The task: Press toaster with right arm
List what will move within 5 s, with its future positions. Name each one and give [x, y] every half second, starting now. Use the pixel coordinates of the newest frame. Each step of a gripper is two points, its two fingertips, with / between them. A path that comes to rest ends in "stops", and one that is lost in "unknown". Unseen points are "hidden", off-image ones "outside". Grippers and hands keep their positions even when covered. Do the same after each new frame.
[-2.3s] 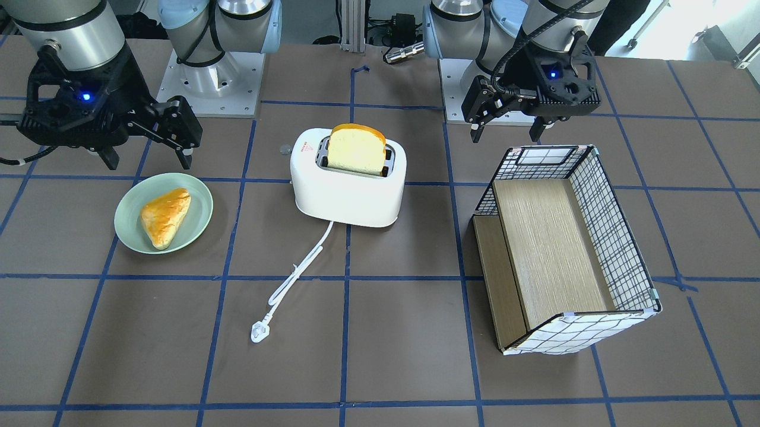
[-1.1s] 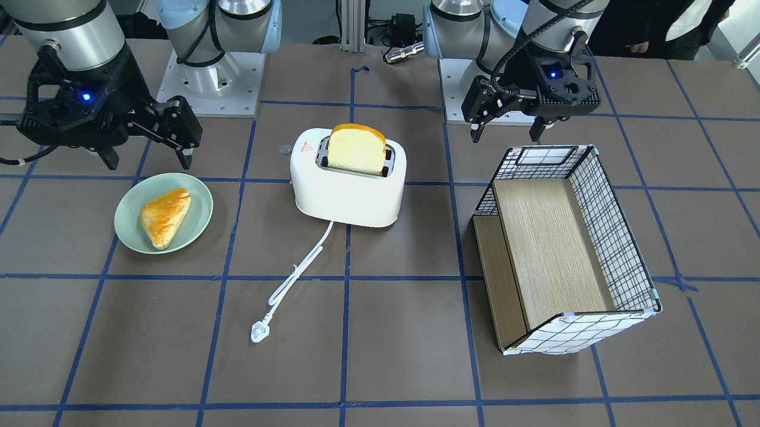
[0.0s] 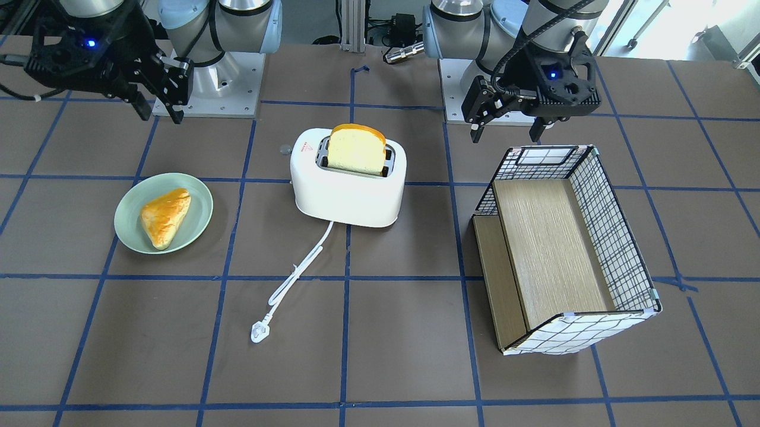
robot's right gripper: [186, 122]/[142, 118] [197, 96]/[197, 96] [231, 125]/[231, 125] [252, 150]/[252, 150] [271, 151]/[271, 151] [279, 156]/[279, 156] [286, 157]/[286, 157] [285, 153]/[285, 153] [286, 149]/[286, 149] [288, 154]/[287, 154] [289, 158]/[288, 158]

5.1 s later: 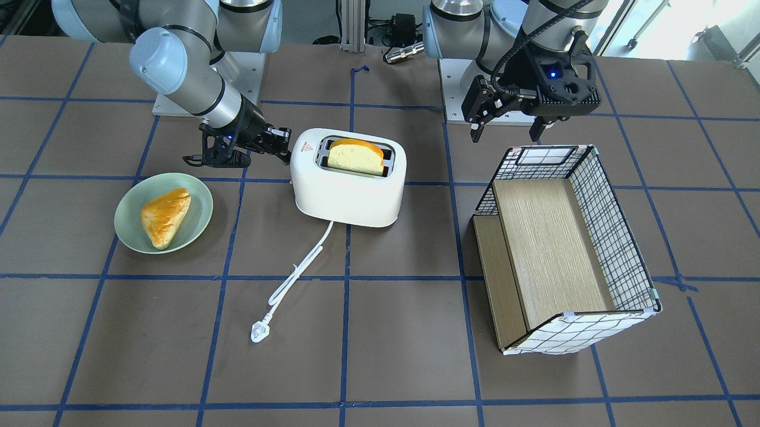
robot's right gripper: [289, 159]/[288, 159] [288, 165]/[288, 165] [287, 171]/[287, 171] [287, 173]/[287, 173] [282, 175]/[282, 175] [253, 181]/[253, 181] [221, 175]/[221, 175] [185, 168]/[182, 168] [192, 159]/[133, 162] [181, 169]/[108, 174] [184, 172]/[112, 175]

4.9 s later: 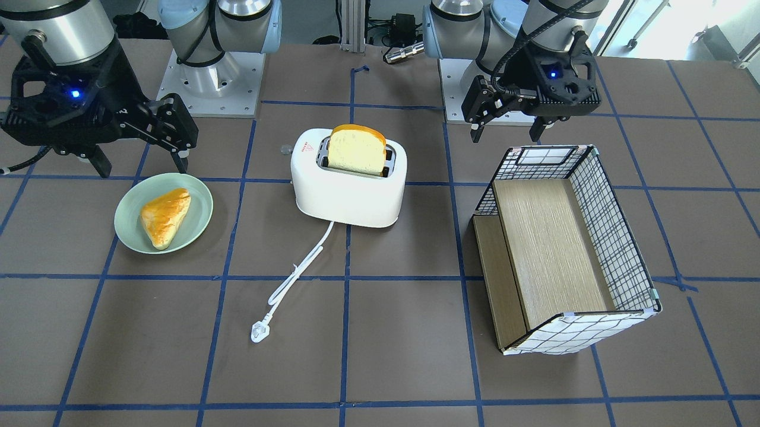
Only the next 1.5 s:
robot's right gripper: [183, 172]/[111, 176] [178, 178]/[106, 180] [151, 180]/[78, 178] [155, 154]/[86, 149]

